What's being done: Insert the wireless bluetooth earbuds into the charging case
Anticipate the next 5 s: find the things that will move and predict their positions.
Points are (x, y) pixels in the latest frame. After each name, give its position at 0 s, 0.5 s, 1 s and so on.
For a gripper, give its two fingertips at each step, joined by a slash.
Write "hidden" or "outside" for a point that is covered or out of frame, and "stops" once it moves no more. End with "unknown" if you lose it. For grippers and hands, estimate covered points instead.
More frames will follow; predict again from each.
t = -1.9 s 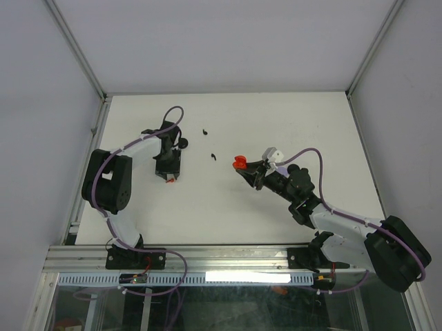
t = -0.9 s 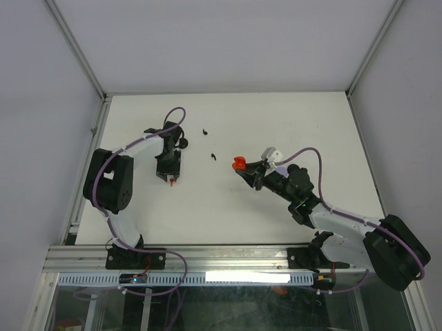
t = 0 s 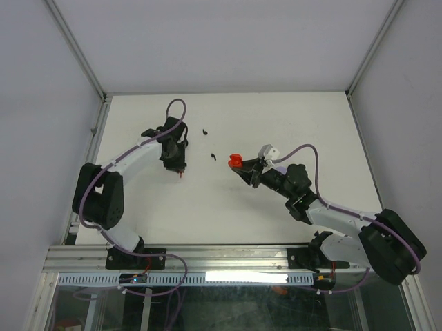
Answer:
red charging case: (235, 161) (233, 156) (231, 152) stops
red earbud: (181, 174) (199, 157) (210, 147) hidden hidden hidden hidden hidden hidden hidden hidden
robot's left gripper: (179, 171)/(183, 171) (204, 151)/(208, 150) (215, 141)/(218, 141) (227, 148)/(231, 148) (226, 146)/(230, 146) (227, 147)/(231, 147) (225, 149)/(229, 149) (224, 144)/(228, 144) (225, 145)/(229, 145) (226, 148)/(230, 148) (226, 143)/(230, 143)
robot's right gripper: (233, 166)/(235, 163) (229, 161)/(232, 157) (229, 157)/(231, 154) stops

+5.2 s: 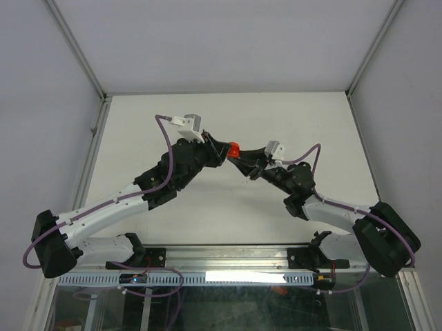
robot's left gripper: (226, 144)/(230, 144) (225, 143)/(229, 144) (224, 141)/(228, 142) (226, 141)/(231, 142) (229, 144)/(234, 145) (226, 140)/(230, 142) (227, 134)/(231, 136) (229, 135)/(233, 137) stops

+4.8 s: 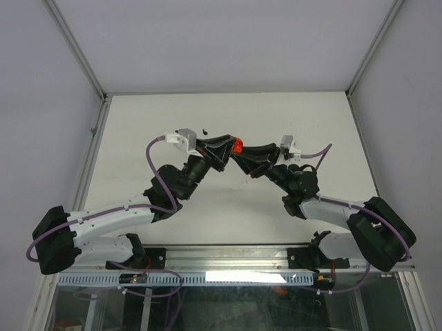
red charging case: (236, 145) (236, 145) (236, 144) (236, 145) (235, 146) (234, 146) (235, 145) (234, 148) (232, 153) (232, 156) (240, 163)
robot's left gripper: (231, 136)/(235, 137) (231, 136)/(235, 138) (231, 138)/(236, 140) (231, 138)/(235, 140) (229, 140)/(234, 142) (227, 142)/(234, 143) (214, 147)/(227, 148) (206, 130)/(225, 135) (225, 141)/(234, 148) (233, 149)/(236, 156) (217, 146)/(229, 150)
robot's right gripper: (230, 150)/(232, 147) (231, 150)/(232, 146) (231, 150)/(233, 146) (230, 150)/(232, 146) (229, 151)/(231, 148) (229, 152)/(231, 149) (231, 150)/(233, 147) (234, 152)/(236, 148) (229, 158)/(230, 153) (229, 159)/(230, 156) (235, 165)/(236, 163)

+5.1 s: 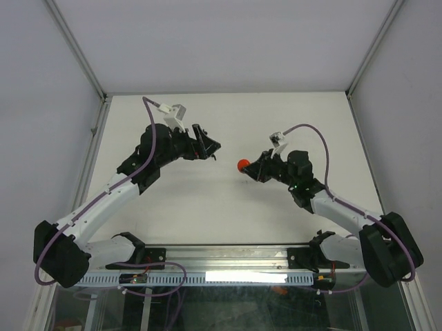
red charging case: (243, 165) (270, 179) stops
black charging case: hidden hidden hidden hidden (182, 143) (182, 144) (186, 145) (203, 145) (220, 146) (237, 146) (239, 148)
robot's left gripper: (202, 144)/(219, 144) (169, 155)/(191, 150) (170, 155)/(192, 150) (169, 145)/(190, 140) (170, 145)/(189, 142) (175, 143)/(189, 142) (179, 148)/(190, 146) (201, 146)/(212, 143) (224, 147)/(235, 143) (229, 146)/(240, 142) (231, 147)/(242, 144)
robot's right gripper: (243, 168)/(245, 167) (267, 179)/(270, 180) (268, 173)/(278, 179) (272, 175)/(290, 184) (271, 171)/(290, 176) (269, 171)/(288, 175) (251, 172)/(268, 171) (236, 164)/(251, 157) (233, 155)/(246, 147) (234, 152)/(243, 147) (234, 151)/(239, 148)

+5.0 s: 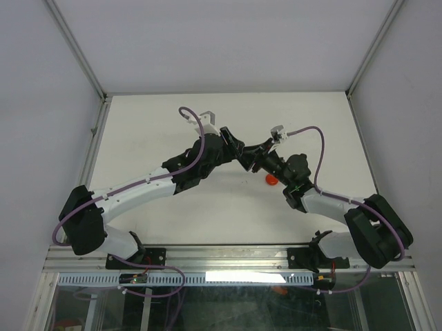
black charging case: (240, 148) (240, 148) (239, 148) (239, 149) (239, 151) (239, 154) (239, 157) (242, 159) (250, 157) stops
robot's left gripper: (231, 147)/(242, 144) (231, 146)/(243, 144) (225, 149)/(244, 148) (208, 135)/(225, 141) (225, 145)/(236, 157) (229, 147)/(238, 158) (224, 142)/(233, 150) (214, 142)/(228, 146) (204, 145)/(222, 144) (207, 149)/(218, 149) (210, 154)/(217, 155)
robot's right gripper: (234, 151)/(238, 148) (233, 151)/(236, 148) (236, 149)/(239, 147) (236, 153)/(238, 150) (238, 156)/(238, 152) (237, 159)/(237, 155) (238, 164)/(238, 160) (241, 165)/(242, 161) (248, 163)/(250, 158) stops

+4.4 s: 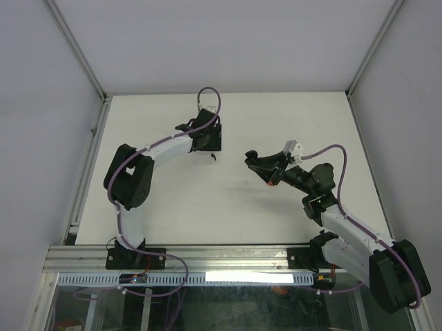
black charging case: (251, 158) (251, 159) (251, 159) (250, 160) (250, 161) (249, 160) (246, 152) (242, 144) stops
black earbud: (213, 157) (213, 157) (213, 157) (213, 160) (212, 162) (209, 159) (209, 138) (218, 131) (231, 135) hidden hidden
robot's left gripper: (206, 148)/(219, 148) (209, 154)/(217, 154) (211, 155)/(215, 155) (211, 158)/(215, 159) (211, 159)/(214, 160) (208, 157)/(211, 157) (207, 132)/(210, 132) (216, 124)/(218, 125) (229, 128)/(231, 130) (238, 134)/(240, 136) (236, 134)/(238, 136)
robot's right gripper: (249, 164)/(252, 159) (249, 164)/(251, 160) (249, 165)/(251, 161) (249, 166)/(251, 162) (248, 167)/(250, 163) (247, 167)/(249, 163) (244, 158)/(246, 154) (239, 150)/(241, 145) stops

